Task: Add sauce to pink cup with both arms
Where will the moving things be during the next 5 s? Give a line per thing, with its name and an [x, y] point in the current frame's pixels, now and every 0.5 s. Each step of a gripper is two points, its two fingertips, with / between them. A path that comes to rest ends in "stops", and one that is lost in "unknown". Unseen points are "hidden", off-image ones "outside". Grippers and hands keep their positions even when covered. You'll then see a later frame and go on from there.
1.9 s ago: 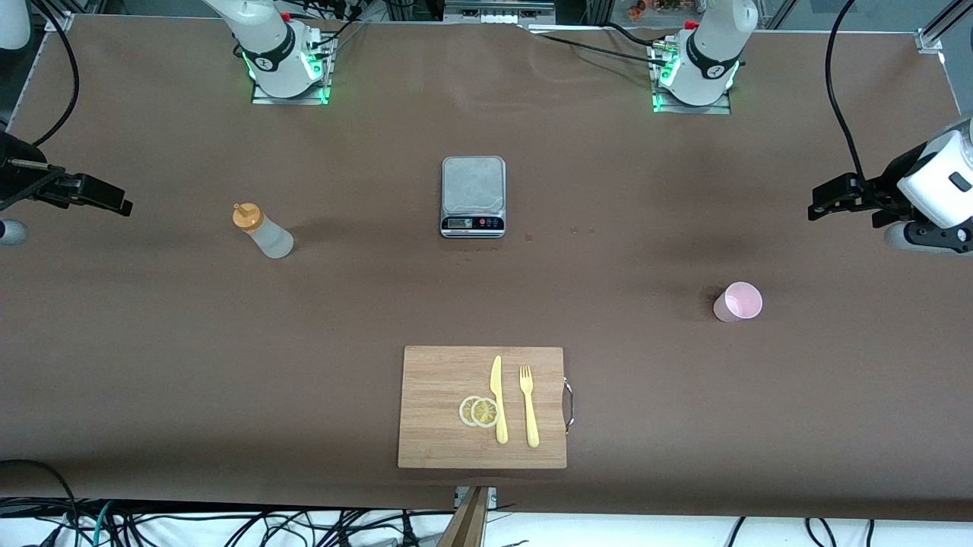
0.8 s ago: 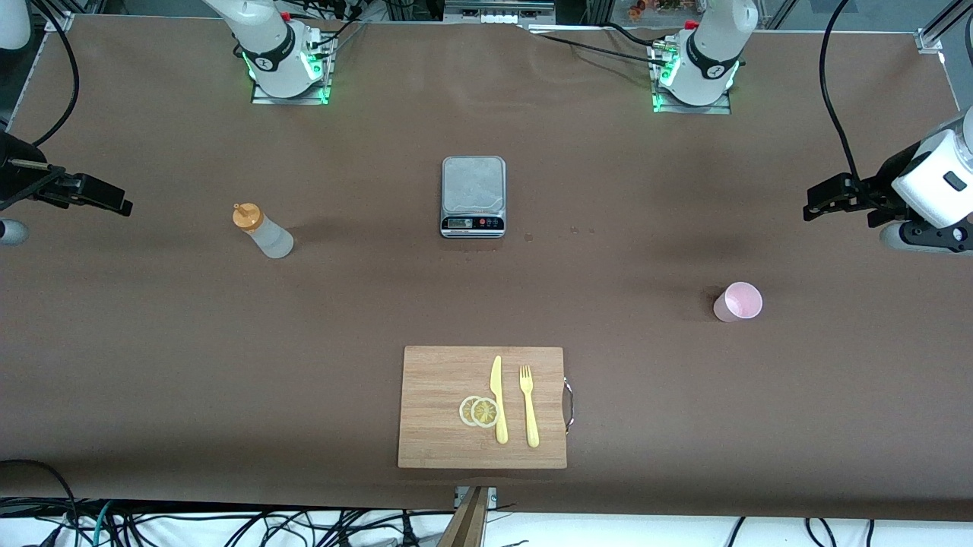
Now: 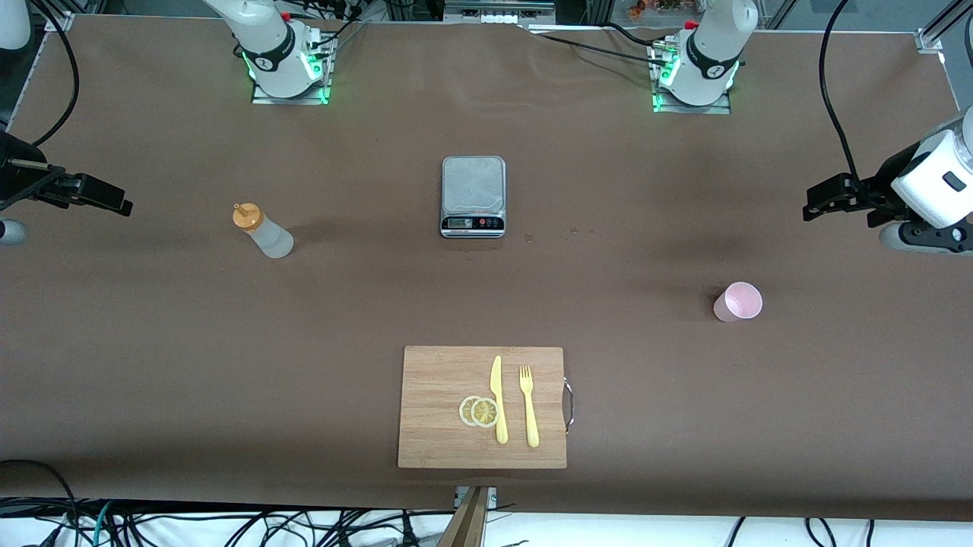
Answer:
pink cup: [737, 302] [737, 302] [737, 302] [737, 302] [737, 302] [737, 302] [737, 302] [737, 302] [737, 302] [737, 308] [647, 286]
robot's left gripper: [807, 215]/[866, 220] [807, 218]/[865, 223] [807, 218]/[865, 223] [796, 235]/[851, 239] [765, 276]/[813, 279] [765, 296]/[809, 299] [749, 300]/[789, 303] [745, 301]/[782, 304] [754, 302]/[763, 303] [758, 308]/[759, 308] [659, 287]/[661, 287]

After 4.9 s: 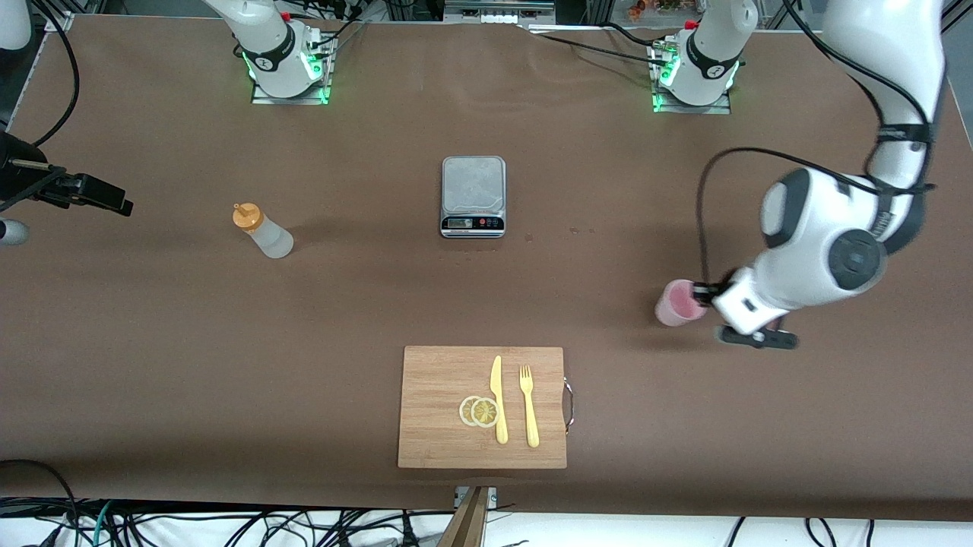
pink cup: [680, 302] [550, 239] hidden hidden [470, 176] hidden [470, 176] stops
robot's left gripper: [698, 300]/[699, 301] [570, 237]/[571, 237] [509, 180]/[510, 180] [493, 171]/[495, 172] [487, 171]/[488, 171] [479, 174]/[493, 176] [482, 178]/[528, 178] [594, 213]/[649, 209] [781, 234]/[841, 231] [817, 225]/[878, 224] [811, 225]/[873, 224]
robot's right gripper: [70, 203]/[127, 210] [70, 203]/[127, 210] [70, 203]/[127, 210] [70, 203]/[127, 210] [70, 203]/[127, 210] [75, 204]/[131, 210] [116, 235]/[160, 210] [172, 250]/[183, 208] [231, 255]/[230, 214] [256, 248]/[253, 211] [280, 252]/[275, 215]

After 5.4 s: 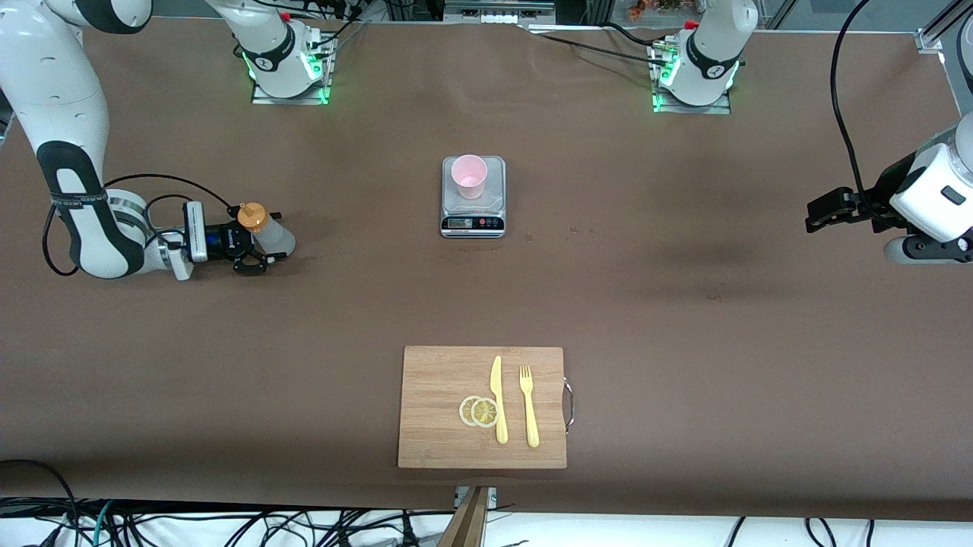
sauce bottle with orange cap: [268, 232] [265, 238] [265, 236] [288, 225] [342, 204] hidden [394, 176] [399, 171] [406, 166] [390, 188] [369, 216]
robot's right gripper: [288, 252]/[282, 216] [290, 242]/[287, 227] [290, 236]/[287, 225] [308, 227]/[305, 215] [344, 211]/[342, 199] [369, 197]/[368, 185] [388, 186]/[387, 175] [396, 180]/[396, 168] [397, 173]/[397, 161] [397, 187]/[396, 175] [377, 220]/[376, 208]

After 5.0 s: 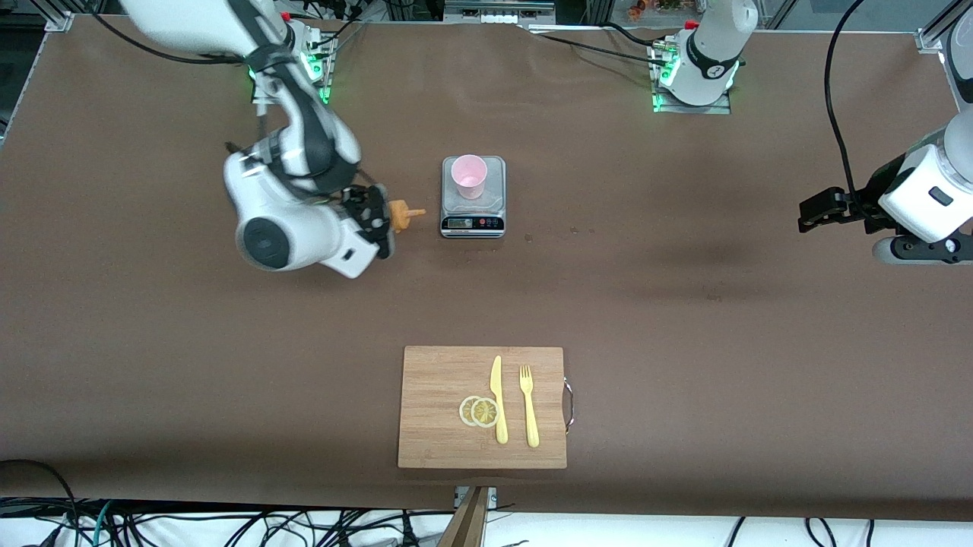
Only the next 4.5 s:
sauce bottle with orange cap: [368, 217] [325, 228] [283, 239] [273, 243] stops
robot's right gripper: [375, 222]/[374, 210] [309, 240]/[306, 228] [292, 240]/[288, 228] [298, 240]/[295, 229] [297, 250]/[289, 223] [269, 256]/[257, 218] [222, 258]/[209, 219] [167, 259]/[171, 212] [151, 246]/[185, 206] [133, 218]/[188, 211]

